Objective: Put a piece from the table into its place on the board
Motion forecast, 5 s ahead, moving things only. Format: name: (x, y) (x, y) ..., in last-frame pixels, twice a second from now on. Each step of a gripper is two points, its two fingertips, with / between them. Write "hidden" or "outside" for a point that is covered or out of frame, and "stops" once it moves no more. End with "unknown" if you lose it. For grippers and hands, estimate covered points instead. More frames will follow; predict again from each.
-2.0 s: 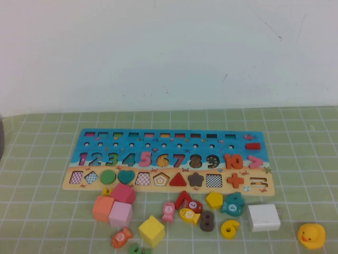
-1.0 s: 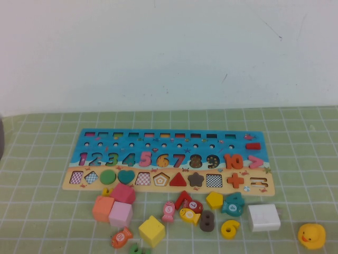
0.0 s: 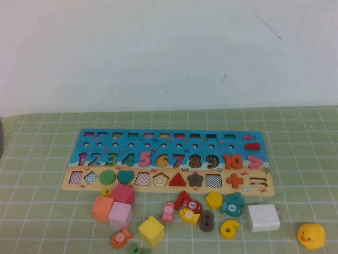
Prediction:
yellow number 6 piece: (230, 229) (230, 229) (230, 229) (230, 229) (230, 229) (230, 229) (231, 229) (232, 230) (238, 234) (236, 232) (209, 204)
robot's right gripper: outside (320, 205)/(320, 205) (246, 225)/(246, 225) (237, 245)/(237, 245) (231, 234)/(231, 233) (222, 234)/(241, 235) (216, 222)/(236, 226) (224, 224)/(244, 230) (229, 228)/(248, 232) (234, 236)/(249, 235) (213, 205)/(227, 204)

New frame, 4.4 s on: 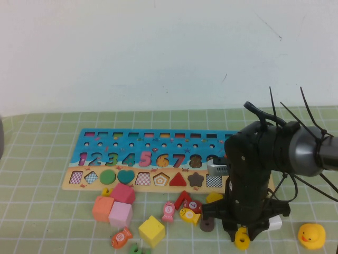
yellow number 6 piece: (242, 238) (215, 210) (188, 181) (164, 162) (160, 162) (162, 158) stops
robot's right gripper: (234, 236)/(249, 235) (223, 218)/(237, 217) (184, 175)/(198, 174) (156, 161)/(168, 161) (152, 160)/(164, 160) (156, 155)/(168, 155) (157, 155)/(168, 155) (155, 155)/(170, 155) (161, 137)/(162, 137) (142, 64)/(142, 64) (134, 0)/(134, 0)

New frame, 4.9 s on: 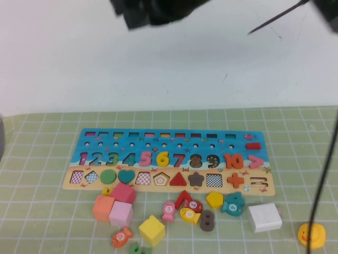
robot's right gripper: (131, 18)/(131, 18) outside (305, 116)/(305, 116) outside outside outside outside outside outside outside outside

